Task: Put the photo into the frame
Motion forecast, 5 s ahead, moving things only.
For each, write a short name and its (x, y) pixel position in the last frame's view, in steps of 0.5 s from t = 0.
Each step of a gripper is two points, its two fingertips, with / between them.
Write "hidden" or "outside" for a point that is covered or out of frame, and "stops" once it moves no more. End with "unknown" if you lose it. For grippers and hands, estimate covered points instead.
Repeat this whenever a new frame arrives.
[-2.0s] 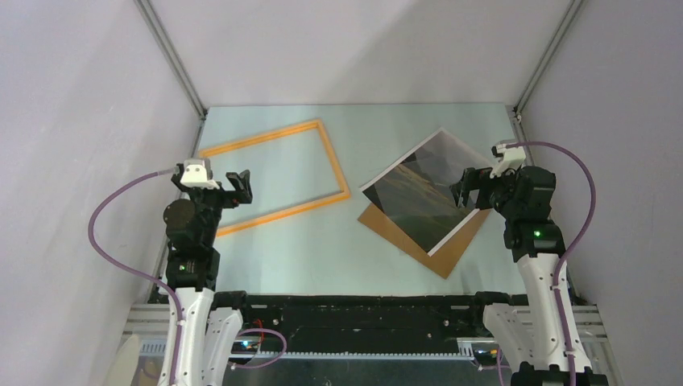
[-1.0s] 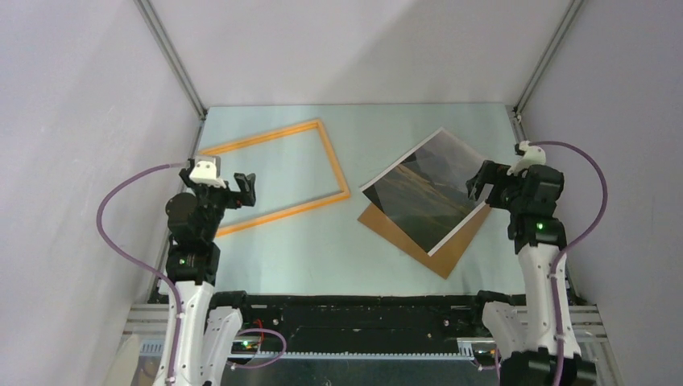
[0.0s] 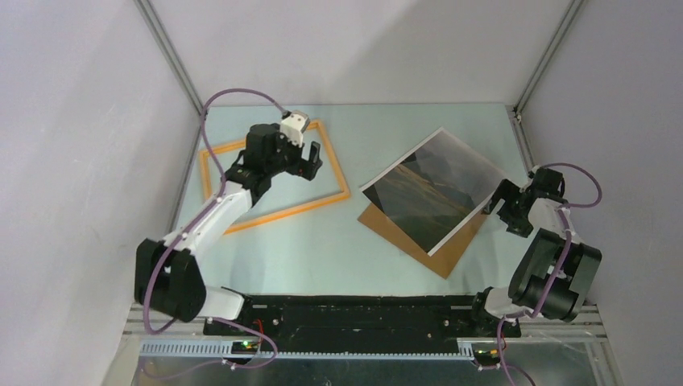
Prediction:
wooden picture frame: (272, 175) (272, 175) (272, 175) (273, 175) (274, 175) (275, 193) (277, 201) (280, 200) stops
robot's left gripper: (295, 149)/(321, 162) (320, 143)/(344, 151) (295, 183)/(318, 198) (300, 194)/(318, 209) (315, 203)/(323, 208) (328, 193)/(331, 193) (337, 174)/(340, 173) (330, 171)/(352, 163) (369, 146)/(391, 146) (377, 166)/(398, 166) (370, 185)/(389, 186)
robot's right gripper: (484, 212)/(507, 228) (479, 218)/(503, 233) (476, 217)/(499, 231) (475, 215)/(499, 229) (476, 214)/(499, 229) (476, 213)/(499, 227) (469, 212)/(495, 223) (476, 216)/(501, 229) (474, 214)/(498, 229) (473, 211)/(496, 226) (469, 203)/(493, 217)

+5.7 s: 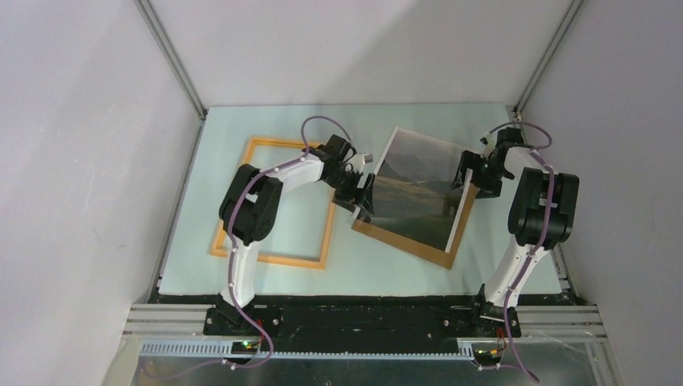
robot's left gripper: (356, 211)/(374, 214) (361, 234)/(377, 239) (356, 205)/(376, 215) (375, 170)/(396, 177) (375, 176)/(397, 180) (371, 185)/(393, 189) (371, 185)/(394, 189) (374, 186)/(396, 190) (380, 190)/(401, 194) stops

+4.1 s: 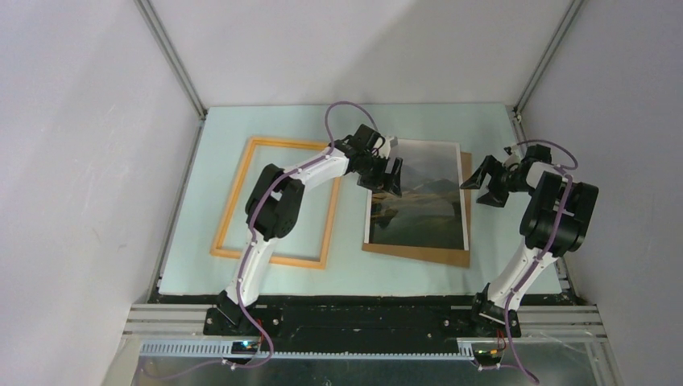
clear glazing sheet: (417, 192) (418, 192) (419, 193) (430, 197) (433, 197) (430, 189) (419, 177) (406, 165) (393, 153) (385, 151) (377, 153)
robot's left gripper: (381, 192)/(402, 196) (381, 193)/(402, 197) (380, 194)/(400, 198) (396, 200)/(415, 206) (396, 199)/(415, 206) (367, 181)/(387, 187) (346, 171)/(365, 176) (337, 167)/(354, 172) (337, 161)/(351, 165) (341, 165)/(349, 166) (339, 157)/(342, 157)
robot's right gripper: (461, 187)/(475, 200) (463, 188)/(474, 199) (463, 193)/(472, 199) (455, 193)/(457, 199) (459, 195)/(459, 195) (459, 189)/(459, 189) (449, 170)/(449, 170) (432, 150)/(432, 150) (419, 136)/(419, 136) (413, 134)/(413, 134) (411, 141)/(411, 141)

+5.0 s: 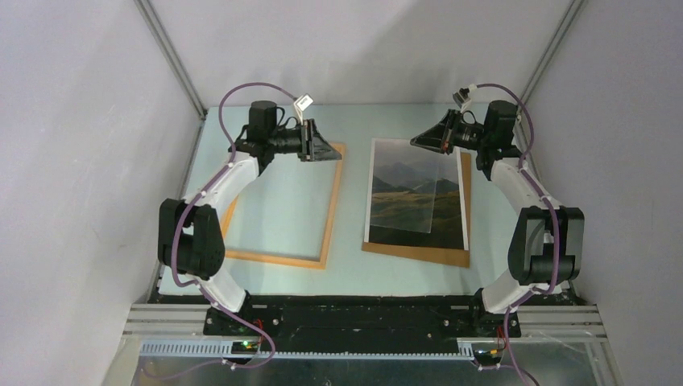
wooden picture frame: (283, 199) (283, 199) (283, 199) (283, 199) (283, 199) (283, 199) (283, 199) (283, 199) (283, 200) (302, 206) (306, 207)
clear glazing sheet: (377, 154) (367, 161) (348, 174) (320, 192) (303, 198) (291, 196) (286, 197) (283, 198) (284, 199) (301, 203) (305, 202)
robot's left gripper: (339, 156)/(342, 156) (340, 157)/(340, 157) (315, 167)/(315, 167) (286, 193)/(286, 193) (269, 197)/(269, 197) (256, 190)/(256, 190) (247, 193)/(247, 193) (247, 194)/(247, 194) (250, 195)/(250, 195) (260, 197)/(260, 197) (270, 193)/(270, 193)
robot's right gripper: (410, 141)/(410, 141) (408, 145)/(408, 145) (391, 158)/(397, 163) (368, 183)/(377, 187) (354, 193)/(364, 197) (345, 187)/(356, 189) (336, 189)/(347, 190) (329, 191)/(342, 190) (336, 188)/(341, 188) (354, 186)/(357, 185) (357, 186)/(360, 186)

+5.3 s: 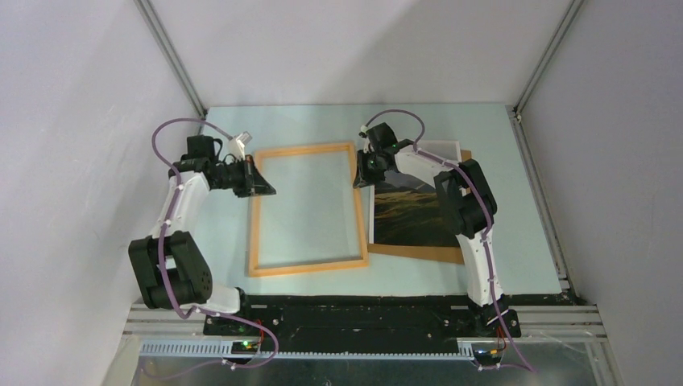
clear glazing sheet: (306, 200) (309, 197) (312, 194) (314, 189) (315, 186) (317, 185) (319, 188) (319, 190) (314, 195) (310, 198) (309, 199)
robot's left gripper: (275, 191)/(275, 191) (278, 188)/(278, 188) (278, 182)/(278, 182) (279, 173)/(279, 173) (282, 170)/(282, 170) (286, 172)/(286, 172) (288, 175)/(288, 175) (289, 179)/(289, 179) (289, 183)/(289, 183) stops
robot's right gripper: (357, 186)/(360, 186) (355, 186)/(364, 186) (362, 183)/(374, 184) (369, 178)/(381, 180) (367, 173)/(379, 174) (368, 173)/(380, 174) (370, 172)/(382, 174) (370, 174)/(382, 175) (359, 180)/(369, 181) (355, 190)/(363, 189) (357, 188)/(362, 188)

